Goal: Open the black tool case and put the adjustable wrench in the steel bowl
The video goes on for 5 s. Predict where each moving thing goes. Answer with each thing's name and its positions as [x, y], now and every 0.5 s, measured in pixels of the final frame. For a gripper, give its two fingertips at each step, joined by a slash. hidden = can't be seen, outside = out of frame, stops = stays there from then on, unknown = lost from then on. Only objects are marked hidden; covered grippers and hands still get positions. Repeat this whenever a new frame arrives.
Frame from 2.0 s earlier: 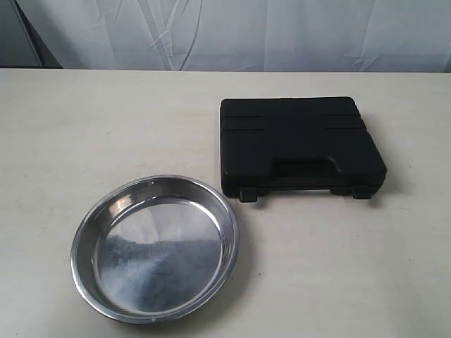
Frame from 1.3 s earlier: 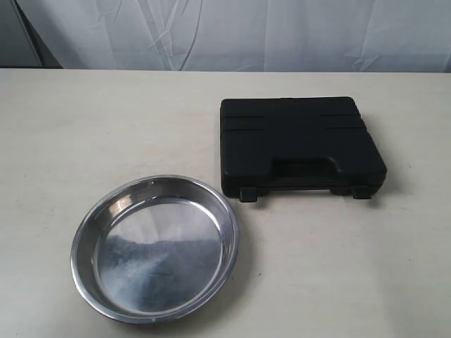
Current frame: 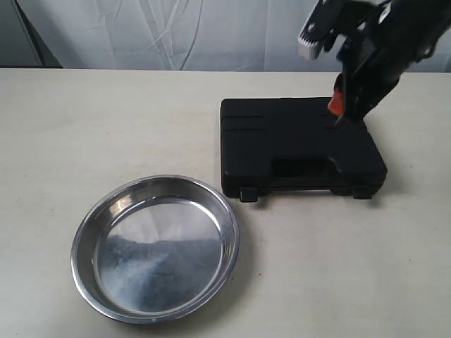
black tool case: [302, 147] [302, 147] [302, 147] [302, 147] [304, 148] [311, 156] [321, 169] [331, 181] [335, 178] [334, 171] [333, 166]
steel bowl: [155, 249] [155, 249] [155, 249] [155, 249] [155, 249] [155, 249] [155, 249] [152, 251] [147, 255] [143, 257] [141, 258]
adjustable wrench with black handle: hidden hidden hidden hidden hidden hidden hidden [329, 191] [332, 199] [331, 202] [328, 201]
robot's right gripper: [333, 112]/[337, 103] [303, 180]/[306, 153] [301, 191]/[303, 165] [299, 197]/[301, 172] [299, 189]/[299, 178] [304, 188]/[305, 177] [307, 164]/[309, 154] [322, 134]/[325, 123] [337, 117]/[338, 107] [339, 85]/[341, 76] [339, 78]/[341, 69]

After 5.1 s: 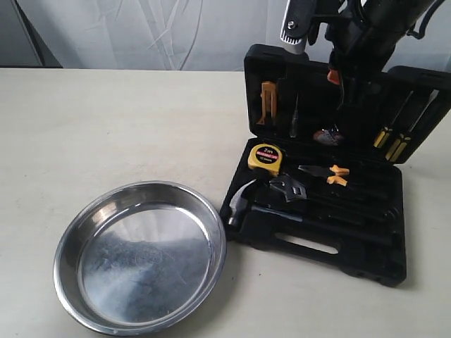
black tool case: [333, 165] [329, 158] [323, 151] [327, 160] [333, 161] [337, 157] [337, 157] [343, 159] [344, 156] [340, 169] [337, 180]
adjustable wrench with black handle: [327, 201] [322, 195] [318, 187] [321, 196] [326, 200] [331, 198] [330, 198] [333, 204] [326, 202] stops
robot's right gripper: [337, 77]/[339, 68] [331, 72]/[333, 62] [327, 70]/[328, 60] [330, 80]/[332, 70] [338, 75]/[340, 66] [348, 63]/[351, 56] [352, 58]/[355, 51] [363, 52]/[367, 47] [362, 47]/[379, 29] outside [370, 11]/[370, 11]

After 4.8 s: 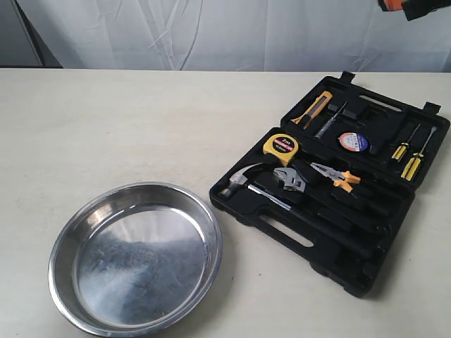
robot's right gripper: outside [385, 52]/[385, 52] [366, 14]/[367, 14] outside [444, 51]/[444, 51] [404, 135]/[404, 135] [242, 167]/[242, 167] [281, 43]/[281, 43] [343, 12]/[343, 12] [438, 116]/[438, 116] [354, 172]/[354, 172]

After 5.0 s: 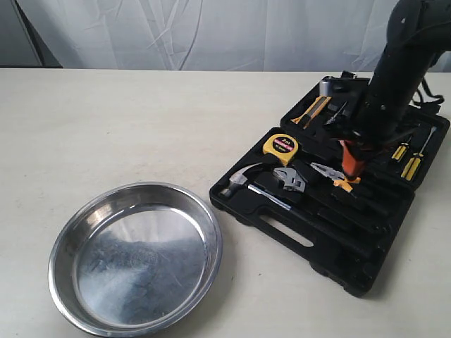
adjustable wrench with black handle: [324, 201] [324, 201] [324, 201] [324, 201] [324, 201] [324, 201] [323, 201] [323, 200] [326, 191] [319, 183] [247, 181]
robot's right gripper: [354, 172]/[354, 172] [253, 139]/[253, 139] [308, 43]/[308, 43] [383, 94]/[383, 94] [349, 167]/[349, 167] [314, 188]/[333, 177] [314, 194]/[331, 180] [311, 206]/[325, 193] [314, 208]/[322, 199] [316, 188]/[324, 179] [247, 190]/[256, 182]

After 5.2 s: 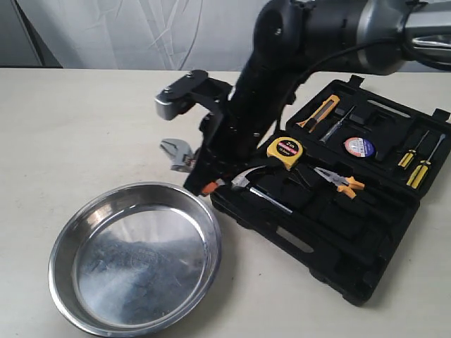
adjustable wrench with black handle: [218, 180] [154, 191] [145, 240] [143, 256] stops
robot's right gripper: [199, 190]/[208, 179] [136, 203]/[144, 188] [129, 256]/[135, 239] [124, 256]/[136, 228] [178, 137]/[178, 137] [313, 99]/[313, 99] [359, 165]/[359, 165] outside outside outside outside

